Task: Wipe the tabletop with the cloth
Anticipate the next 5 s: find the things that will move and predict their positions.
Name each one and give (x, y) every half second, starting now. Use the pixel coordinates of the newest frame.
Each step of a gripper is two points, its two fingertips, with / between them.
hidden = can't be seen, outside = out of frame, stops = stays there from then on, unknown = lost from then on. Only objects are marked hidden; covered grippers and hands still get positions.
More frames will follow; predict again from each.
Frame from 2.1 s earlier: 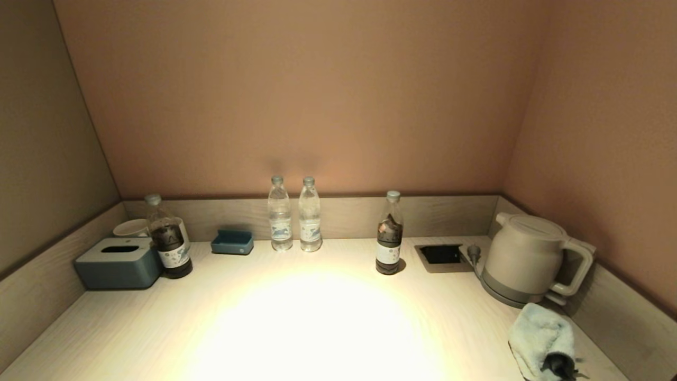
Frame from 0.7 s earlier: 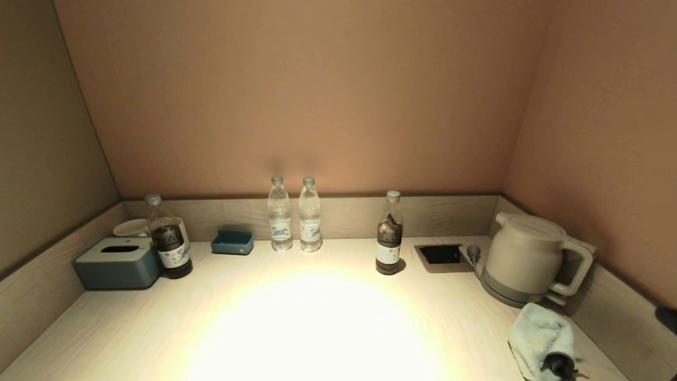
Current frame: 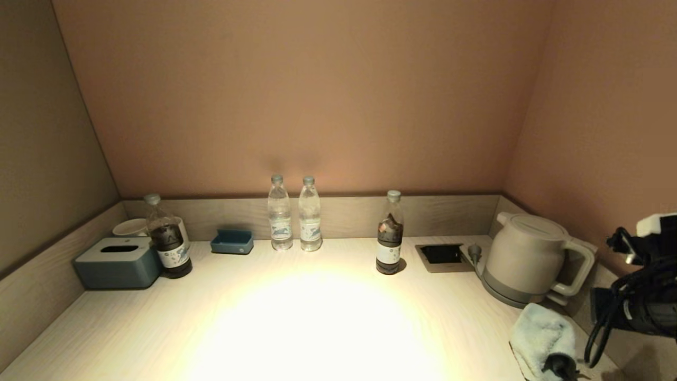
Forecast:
pale blue cloth: (544, 344) (544, 344) (544, 344) (544, 344) (544, 344) (540, 343) (510, 308) (481, 261) (453, 214) (445, 248) (438, 281)
robot's right gripper: (601, 304)/(601, 304) (580, 321)/(602, 325) (541, 310)/(582, 319) (526, 317)/(572, 329) (530, 329)/(563, 337) (539, 332)/(539, 332) (516, 296)/(516, 296) (473, 239)/(474, 239) (457, 196)/(458, 196) (449, 217)/(450, 217) (437, 261)/(438, 261)

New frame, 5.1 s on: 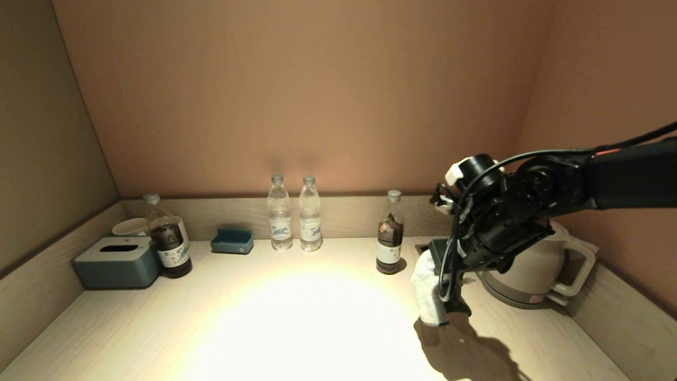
pale blue cloth: (437, 286) (413, 308) (406, 324) (405, 332) (402, 337) (399, 341) (383, 348) (352, 355) (319, 356) (283, 351) (286, 344)
robot's right gripper: (433, 266)/(434, 266) (409, 284)/(410, 284) (403, 295)/(403, 295) (401, 303)/(402, 303) (399, 309)/(399, 309) (397, 312)/(397, 312) (365, 320)/(366, 320) (337, 333)/(338, 333) (305, 335)/(305, 335) (275, 313)/(276, 312) (283, 314)/(284, 314)

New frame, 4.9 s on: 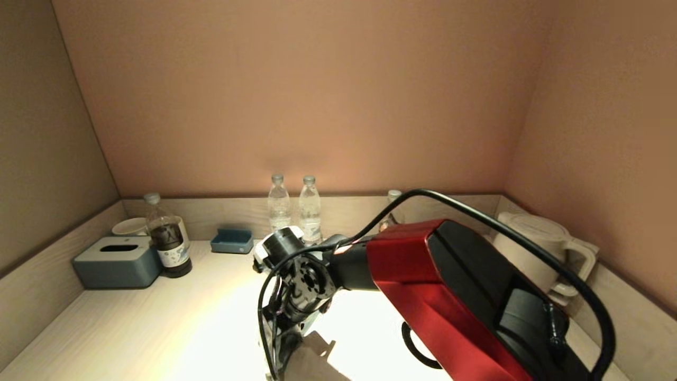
pale blue cloth: (281, 343) (314, 350) (358, 345) (377, 340) (344, 341) (315, 353) (307, 355) (306, 359) (303, 358) (314, 356) (325, 355)
robot's right gripper: (280, 313)/(281, 313) (318, 336)/(318, 335) (382, 330)/(382, 329) (390, 312)/(391, 312) (340, 310)/(340, 310) (316, 320)/(317, 319) (307, 328)/(308, 328) (305, 332)/(306, 331) (302, 333)/(303, 332) (282, 340)/(283, 339) (301, 339)/(302, 338)

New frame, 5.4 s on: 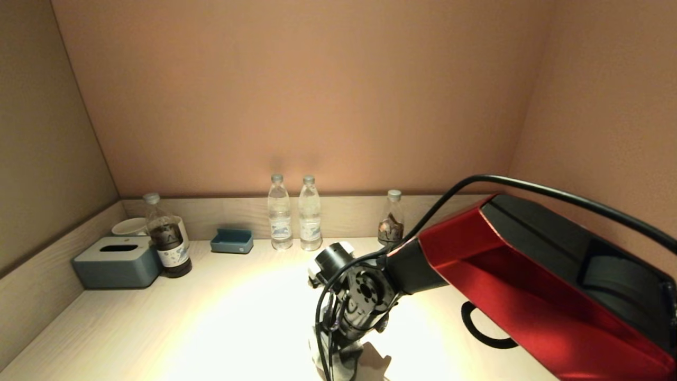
pale blue cloth: (334, 353) (334, 343) (334, 333) (314, 330) (293, 331) (265, 350) (256, 354) (279, 336) (297, 321) (308, 308) (299, 307)
robot's right gripper: (334, 332)/(335, 331) (344, 314)/(345, 314) (331, 307)/(332, 307) (301, 311)/(301, 310) (280, 313)/(281, 313) (252, 325)/(252, 324) (240, 345)/(241, 344) (267, 344)/(267, 344) (308, 306)/(309, 305) (310, 291)/(310, 291) (293, 300)/(294, 300)

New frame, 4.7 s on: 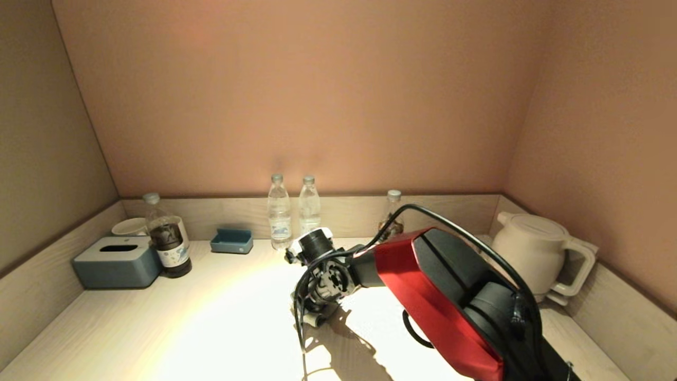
pale blue cloth: (313, 302) (286, 312) (235, 339) (221, 377) (287, 353) (344, 310) (380, 297) (411, 304) (410, 339) (349, 362) (307, 370)
robot's right gripper: (303, 294)/(304, 294) (278, 306)/(278, 305) (232, 327)/(232, 327) (238, 369)/(238, 368) (307, 346)/(308, 346) (350, 304)/(350, 303) (383, 295)/(384, 295) (412, 303)/(412, 302) (408, 339)/(408, 339) (339, 347)/(340, 347) (282, 363)/(282, 362)

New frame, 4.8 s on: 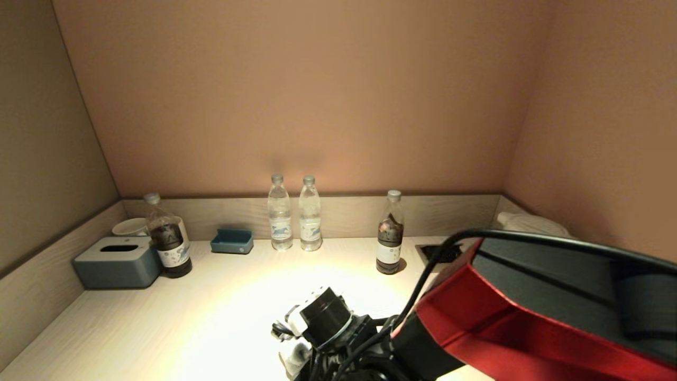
pale blue cloth: (307, 370) hidden (326, 368) (372, 349) (427, 320) (490, 293) (543, 302) (562, 326) (561, 334) (555, 339) (554, 339)
robot's right gripper: (304, 354)/(305, 353) outside (301, 374)/(302, 373) (384, 355)/(384, 355) (429, 325)/(429, 325) (500, 281)/(501, 281) (560, 288)/(561, 288) (572, 318)/(573, 319) (572, 326)/(573, 326) (558, 317)/(596, 324) (561, 294)/(609, 301)

